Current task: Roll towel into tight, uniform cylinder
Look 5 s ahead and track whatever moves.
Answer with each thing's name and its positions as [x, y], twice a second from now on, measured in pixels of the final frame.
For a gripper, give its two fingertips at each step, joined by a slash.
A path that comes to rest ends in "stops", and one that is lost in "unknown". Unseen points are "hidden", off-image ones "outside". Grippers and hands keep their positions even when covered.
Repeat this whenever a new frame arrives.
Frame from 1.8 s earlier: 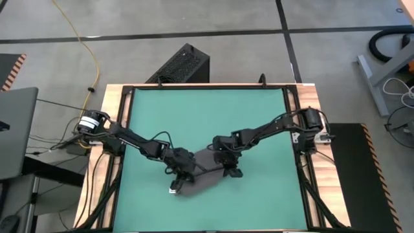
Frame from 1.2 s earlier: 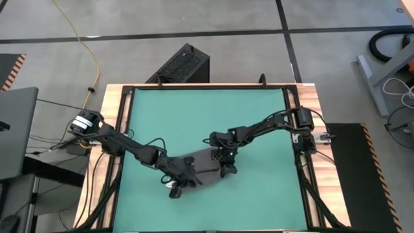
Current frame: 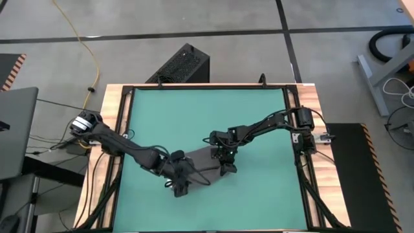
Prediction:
gray towel: [199, 168] [199, 169] [199, 171] [198, 175] [196, 180] [195, 185] stops
robot's left gripper: [191, 171]/[192, 182] [190, 179]/[192, 189] [188, 184]/[190, 190] [189, 203]/[189, 204] [184, 205]/[184, 205] [185, 203]/[185, 203] [186, 202]/[186, 203] [186, 202]/[186, 203] [185, 205]/[185, 207] [182, 194]/[183, 197] [183, 186]/[183, 189]
robot's right gripper: [221, 175]/[221, 175] [221, 175]/[221, 175] [221, 175]/[220, 175] [223, 184]/[223, 184] [214, 180]/[214, 178] [223, 170]/[223, 164] [225, 184]/[220, 177] [220, 186]/[215, 177] [217, 180]/[216, 179] [223, 181]/[222, 180] [223, 183]/[223, 182]

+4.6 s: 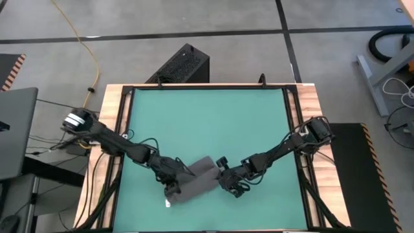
gray towel: [193, 181] [194, 185] [196, 189] [196, 189] [194, 187] [191, 186] [189, 185] [189, 182] [192, 175] [193, 173] [194, 172]
robot's left gripper: [180, 190]/[181, 194] [190, 187]/[190, 191] [191, 191]/[191, 195] [185, 196]/[186, 200] [183, 194]/[184, 198] [184, 194]/[184, 198] [179, 187]/[179, 191] [192, 195]/[192, 199] [182, 195]/[182, 195] [184, 182]/[184, 182] [181, 177]/[181, 177]
robot's right gripper: [223, 182]/[223, 181] [223, 182]/[223, 181] [226, 189]/[225, 188] [217, 181]/[217, 180] [210, 175]/[210, 175] [201, 168]/[201, 168] [202, 167]/[202, 166] [202, 167]/[202, 166] [205, 163]/[205, 162] [209, 160]/[209, 158] [216, 161]/[214, 157]

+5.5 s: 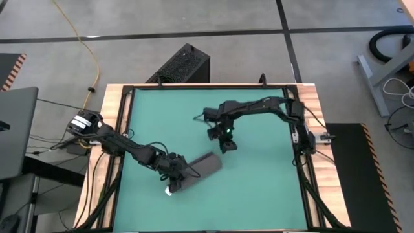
gray towel: [195, 173] [185, 176] [184, 177] [184, 177] [167, 175] [157, 175] [157, 174] [155, 175] stops
robot's left gripper: [180, 179]/[180, 179] [172, 182]/[172, 182] [185, 179]/[185, 179] [199, 172]/[199, 172] [181, 163]/[181, 163] [162, 160]/[162, 160] [173, 181]/[173, 181] [170, 189]/[170, 189] [188, 154]/[188, 154] [171, 132]/[171, 132] [163, 130]/[163, 130]
robot's right gripper: [224, 155]/[223, 151] [230, 170]/[227, 166] [230, 179]/[228, 174] [230, 179]/[227, 174] [230, 179]/[227, 174] [230, 178]/[227, 173] [228, 176]/[226, 171] [227, 176]/[225, 171] [230, 157]/[227, 152] [239, 129]/[239, 124] [248, 129]/[249, 125]

